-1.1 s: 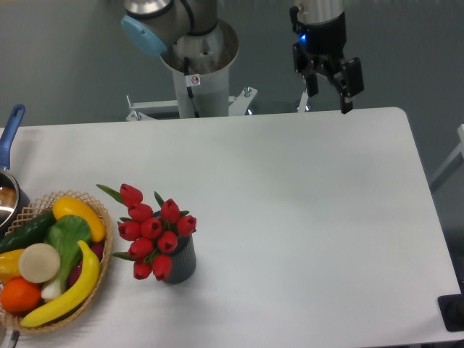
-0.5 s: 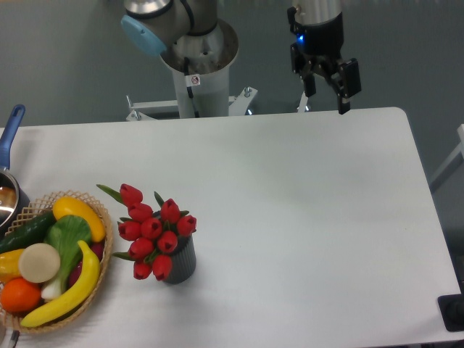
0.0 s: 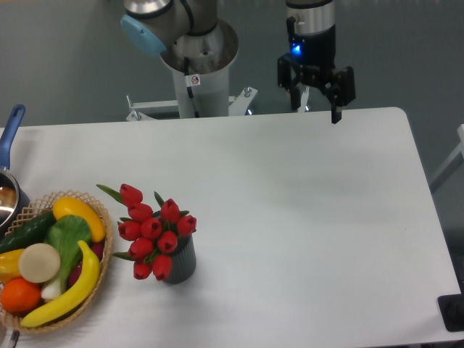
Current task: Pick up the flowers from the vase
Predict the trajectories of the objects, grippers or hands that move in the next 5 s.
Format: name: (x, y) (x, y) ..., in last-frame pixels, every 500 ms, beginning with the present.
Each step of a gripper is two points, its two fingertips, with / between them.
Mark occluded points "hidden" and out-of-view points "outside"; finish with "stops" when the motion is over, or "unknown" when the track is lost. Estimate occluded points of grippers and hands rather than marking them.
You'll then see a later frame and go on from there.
gripper: (333, 120)/(296, 108) (304, 157)/(263, 144) (241, 192)/(204, 169) (210, 199)/(175, 169) (205, 222)/(172, 189) (197, 235)/(166, 201) (184, 240)/(156, 205) (170, 248)/(147, 216) (162, 243)/(148, 225) (163, 241)/(151, 226) (163, 240)/(151, 224)

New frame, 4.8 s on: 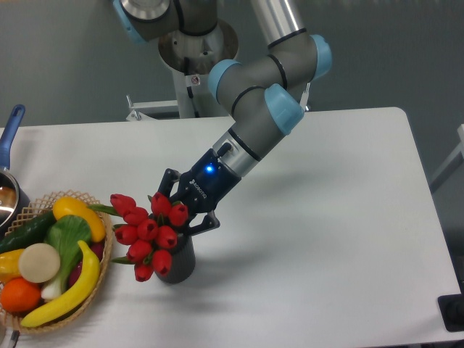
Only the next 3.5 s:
red tulip bouquet: (146, 235) (143, 228) (138, 211) (136, 198) (140, 187) (160, 176) (232, 164) (338, 158)
gripper: (163, 240)/(151, 225) (159, 235)/(148, 220) (154, 221)/(141, 206) (148, 207)/(134, 192) (157, 202)/(142, 187) (162, 194)/(145, 180) (234, 181)/(213, 168) (340, 168)/(317, 160)

